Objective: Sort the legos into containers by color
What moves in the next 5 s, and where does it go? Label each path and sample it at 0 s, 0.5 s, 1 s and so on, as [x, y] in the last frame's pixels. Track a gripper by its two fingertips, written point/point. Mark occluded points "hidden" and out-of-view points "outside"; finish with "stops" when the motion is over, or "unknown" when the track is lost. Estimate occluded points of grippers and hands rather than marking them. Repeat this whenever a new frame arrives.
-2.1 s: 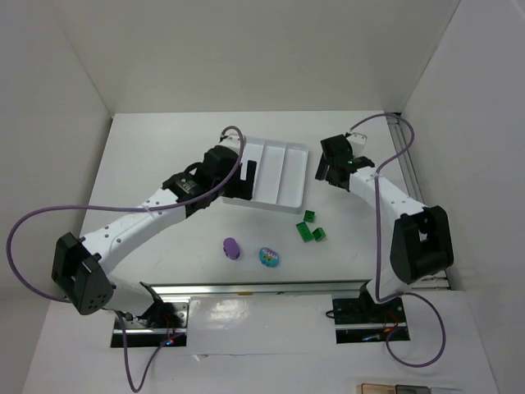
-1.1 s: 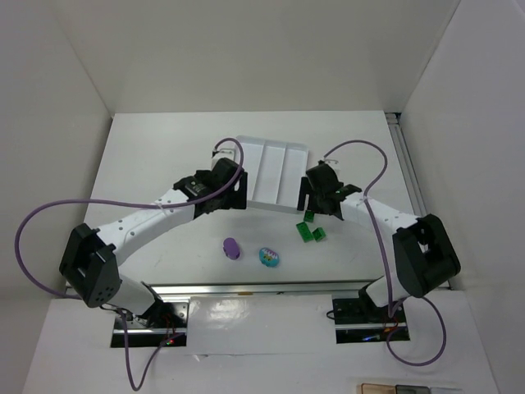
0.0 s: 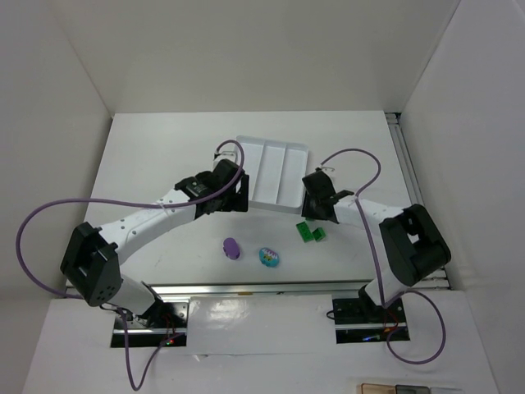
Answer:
small green square lego: [309, 216] hidden hidden [290, 177] stops
small green square lego: [319, 234] [319, 234] [319, 234] [319, 234] [319, 234] [319, 234] [319, 234] [319, 234] [319, 234] [318, 229] [310, 198]
purple oval lego: [231, 248] [231, 248] [231, 248] [231, 248] [232, 241] [236, 199] [240, 163] [244, 168] stops
left gripper: [246, 175]/[234, 176] [244, 208]/[232, 208] [242, 234]/[229, 234] [239, 243]/[224, 245] [240, 240]/[224, 243] [244, 198]/[228, 201] [250, 159]/[234, 161] [257, 156]/[241, 157] [254, 154]/[238, 156] [253, 161]/[237, 163] [250, 163]/[235, 164]
right gripper: [304, 216]/[316, 218] [295, 188]/[306, 191] [286, 167]/[297, 170] [285, 164]/[298, 167] [294, 168]/[306, 172] [303, 189]/[316, 193] [312, 213]/[324, 217] [313, 227]/[326, 232] [313, 231]/[325, 236] [313, 224]/[324, 228] [306, 194]/[317, 200]

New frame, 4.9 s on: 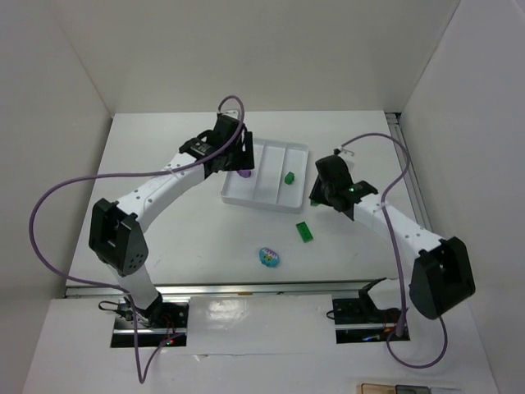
small green square lego: [315, 201] [290, 187] [284, 186] [284, 185] [284, 185] hidden [284, 185] stops
long green lego: [304, 231] [304, 231] [304, 231] [304, 231] hidden [295, 195] stops
left gripper: [250, 166]/[235, 167] [248, 149]/[235, 150] [248, 150]/[235, 151] [249, 152]/[236, 153] [255, 167]/[243, 168] [257, 234]/[243, 233] [269, 241]/[254, 239] [282, 243]/[263, 244] [282, 240]/[252, 253] [282, 246]/[254, 259] [276, 240]/[259, 250]
right gripper: [311, 198]/[322, 204] [287, 179]/[299, 183] [295, 222]/[308, 224] [298, 236]/[312, 235] [292, 206]/[304, 208] [287, 194]/[303, 197] [305, 178]/[318, 183] [326, 186]/[339, 191] [324, 189]/[337, 193] stops

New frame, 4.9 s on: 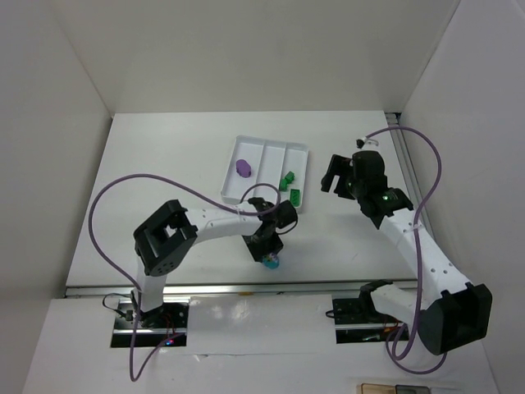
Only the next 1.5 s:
teal patterned oval lego: [270, 259] [258, 174] [264, 172] [270, 175]
left gripper: [278, 250]/[260, 260] [264, 168]/[250, 178] [273, 166]/[256, 173] [279, 157]/[263, 159]

